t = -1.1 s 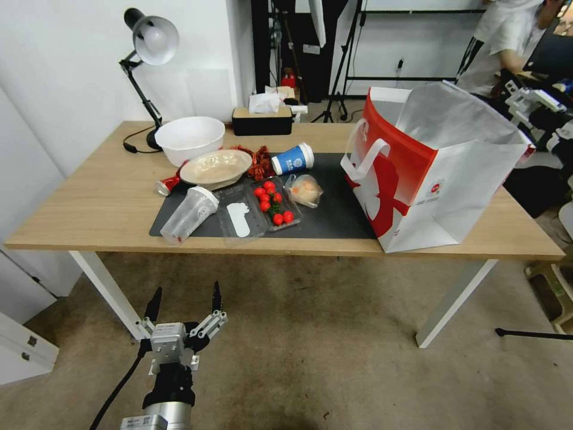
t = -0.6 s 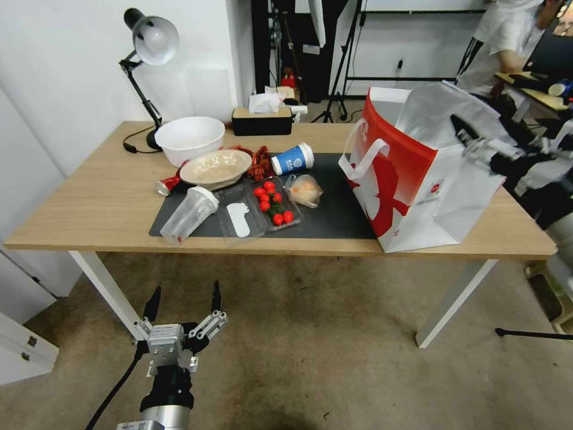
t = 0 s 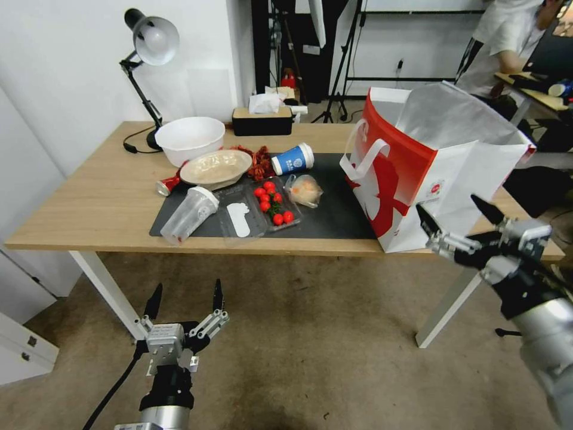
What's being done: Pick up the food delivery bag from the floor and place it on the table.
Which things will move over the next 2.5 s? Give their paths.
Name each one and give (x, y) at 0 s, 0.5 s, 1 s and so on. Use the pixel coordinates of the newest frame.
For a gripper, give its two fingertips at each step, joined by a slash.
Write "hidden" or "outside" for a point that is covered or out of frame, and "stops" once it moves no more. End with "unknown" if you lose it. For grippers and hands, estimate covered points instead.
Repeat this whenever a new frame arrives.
robot's left gripper: (164, 284)/(220, 280) (171, 283)/(225, 280) (180, 284)/(233, 284) stops
robot's right gripper: (471, 202)/(418, 212) (453, 258)/(396, 264) (461, 277)/(403, 272) (473, 270)/(413, 263) stops

